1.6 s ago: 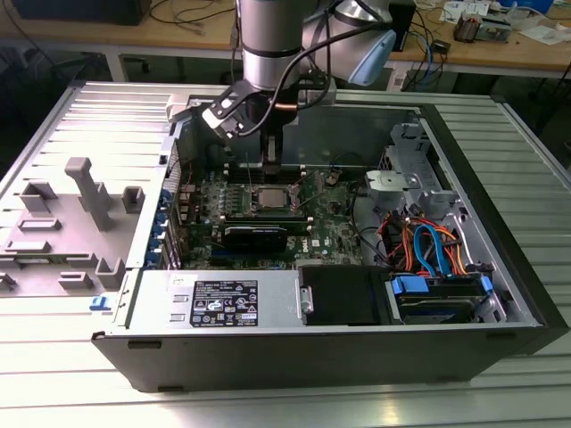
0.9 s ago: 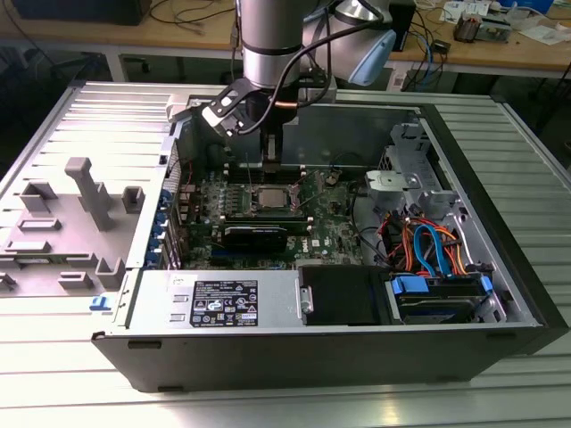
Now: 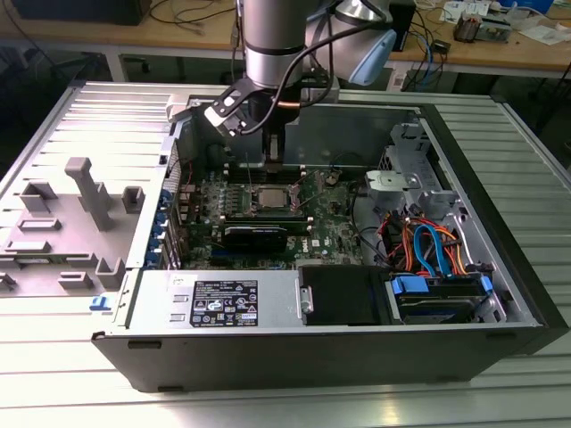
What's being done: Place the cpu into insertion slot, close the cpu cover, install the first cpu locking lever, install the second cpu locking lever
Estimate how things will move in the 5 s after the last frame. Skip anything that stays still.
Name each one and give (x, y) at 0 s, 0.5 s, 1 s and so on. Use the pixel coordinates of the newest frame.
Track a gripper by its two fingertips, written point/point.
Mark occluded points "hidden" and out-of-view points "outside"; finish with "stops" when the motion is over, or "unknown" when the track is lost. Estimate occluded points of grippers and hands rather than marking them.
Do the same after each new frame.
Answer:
gripper: (274, 179)/(274, 179) (276, 175)/(276, 174) (280, 175)/(280, 175) (282, 175)/(282, 175) (282, 175)/(282, 174) (283, 173)/(283, 173) (283, 171)/(283, 171) (283, 172)/(283, 171) (283, 174)/(283, 173) (290, 174)/(290, 173) (295, 174)/(295, 173)

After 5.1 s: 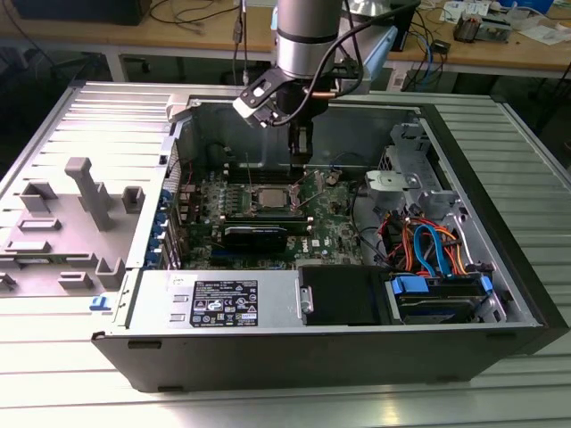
gripper: (297, 174)/(297, 174) (301, 174)/(301, 174) (305, 174)/(305, 174) (307, 174)/(307, 174) (307, 174)/(307, 174) (308, 174)/(308, 174) (311, 174)/(311, 174) (317, 174)/(317, 174) stops

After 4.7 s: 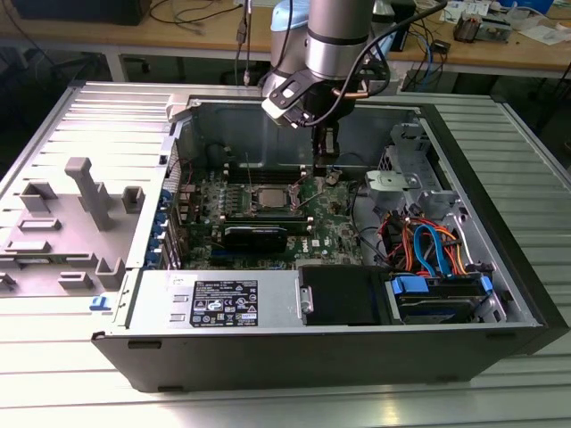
gripper: (319, 174)/(319, 174) (320, 174)/(320, 174) (327, 173)/(327, 173) (332, 173)/(332, 173) (333, 175)/(333, 174) (333, 176)/(333, 176) (331, 179)/(331, 179) (328, 182)/(328, 181) stops

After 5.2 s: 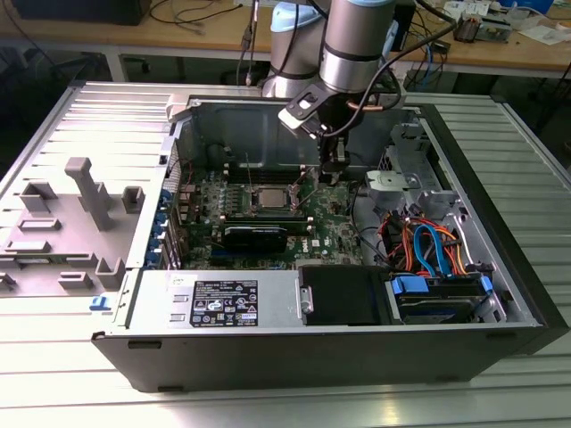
gripper: (325, 180)/(325, 180) (323, 180)/(323, 180) (323, 180)/(323, 180) (322, 180)/(322, 180) (320, 180)/(319, 180) (318, 180)/(318, 180) (315, 180)/(315, 180) (312, 180)/(312, 180) stops

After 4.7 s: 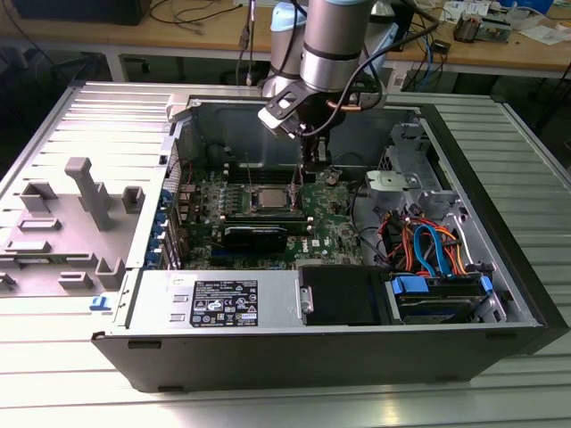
metal CPU cover: (296, 185) (295, 185) (295, 185) (294, 185) (293, 185) (282, 191) (272, 197) stops
gripper: (309, 180)/(309, 180) (307, 180)/(307, 180) (305, 180)/(305, 180) (304, 180)/(304, 180) (304, 180)/(304, 180) (303, 180)/(303, 180) (303, 180)/(303, 180) (303, 180)/(303, 180) (301, 180)/(301, 180) (295, 180)/(295, 180) (294, 180)/(294, 180)

